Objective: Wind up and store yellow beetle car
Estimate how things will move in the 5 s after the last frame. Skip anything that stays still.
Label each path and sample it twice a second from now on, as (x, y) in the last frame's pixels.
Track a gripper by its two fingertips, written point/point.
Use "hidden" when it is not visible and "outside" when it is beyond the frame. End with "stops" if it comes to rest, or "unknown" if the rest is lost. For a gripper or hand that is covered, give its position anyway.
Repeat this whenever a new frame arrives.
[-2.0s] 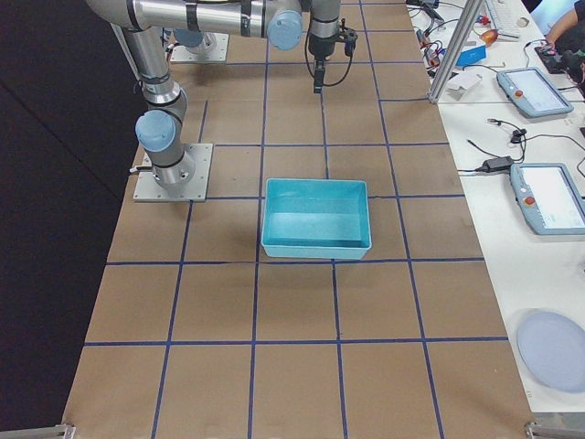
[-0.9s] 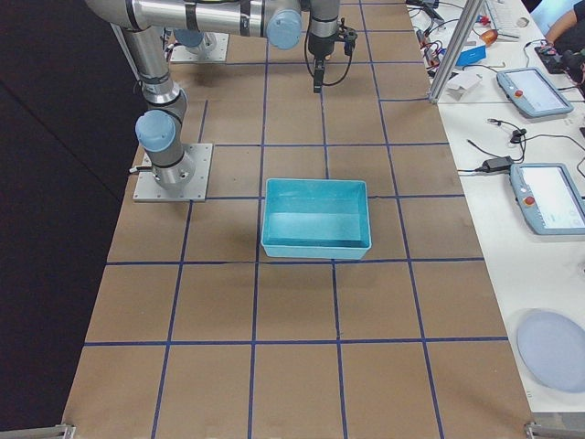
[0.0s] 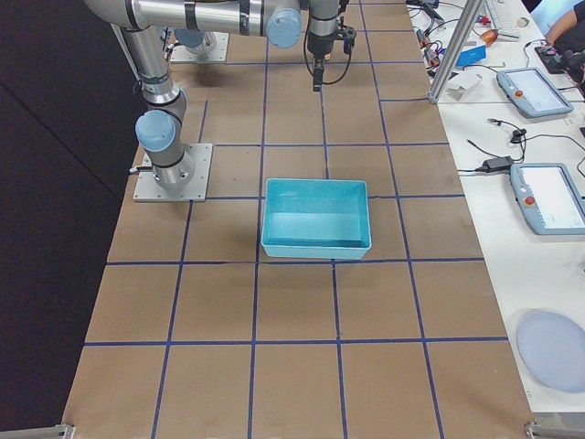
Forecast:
robot's left gripper: (335, 22)/(316, 24) (333, 35)/(314, 35) (335, 42)/(317, 40) (335, 46)/(317, 46) (333, 48)/(316, 48) (330, 49)/(318, 49) (332, 47)/(322, 48) (330, 53)/(321, 53) stops

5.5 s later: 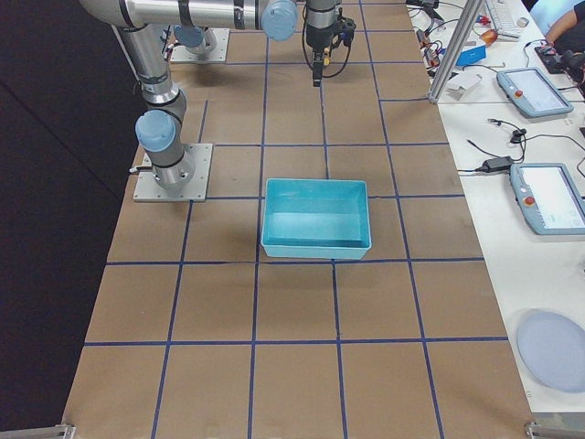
robot's left gripper: (329, 56)/(320, 55) (329, 54)/(320, 53) (329, 49)/(320, 49) (329, 46)/(320, 45) (329, 44)/(320, 43) (329, 42)/(320, 42) (328, 38)/(319, 38) (327, 36)/(318, 36) stops

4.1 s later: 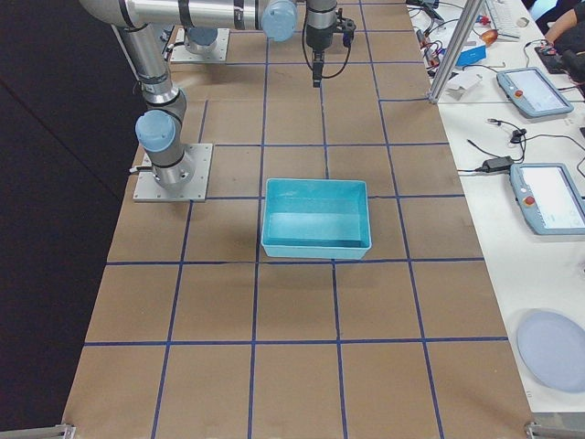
yellow beetle toy car: hidden hidden hidden hidden (319, 91) (319, 135) (319, 175) stops
robot's left gripper: (327, 34)/(318, 34) (326, 32)/(317, 32) (327, 33)/(317, 32) (333, 23)/(315, 24) (336, 2)/(318, 6) outside outside outside outside outside outside
robot's right gripper: (318, 68)/(316, 86) (318, 68)/(316, 87) (318, 68)/(316, 87) (318, 68)/(316, 87) (317, 69)/(316, 87) (317, 70)/(315, 88) (317, 70)/(315, 88) (317, 68)/(316, 86) (311, 81)/(320, 98) (306, 119)/(323, 135) (306, 151)/(330, 160)

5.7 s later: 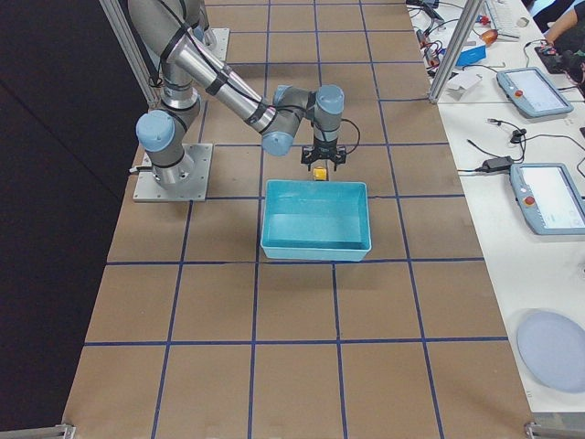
yellow beetle toy car: (320, 177) (320, 177) (322, 172) (326, 167) (339, 160) (336, 168) (316, 197) (306, 216) (306, 223) stops
robot's right gripper: (310, 169)/(334, 169) (308, 174)/(332, 173) (309, 178)/(324, 178) (320, 163)/(332, 162) (338, 141)/(351, 141) (338, 168)/(350, 174) (317, 201)/(320, 213) (309, 212)/(308, 224) (309, 219)/(308, 231) (313, 215)/(312, 235) (323, 175)/(325, 199)

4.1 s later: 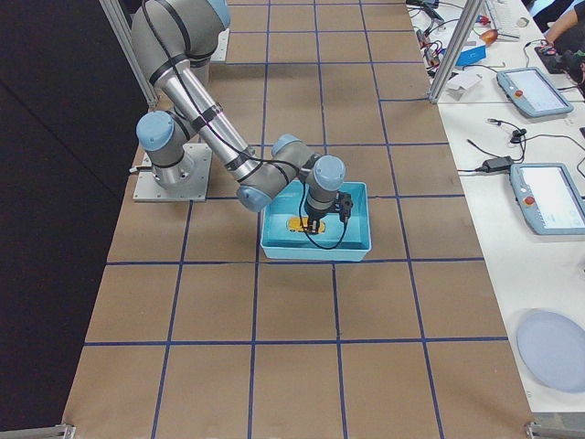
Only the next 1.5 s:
robot's right gripper: (310, 220)/(309, 232) (315, 210)/(313, 233) (327, 159)/(330, 182) (338, 87)/(338, 109)

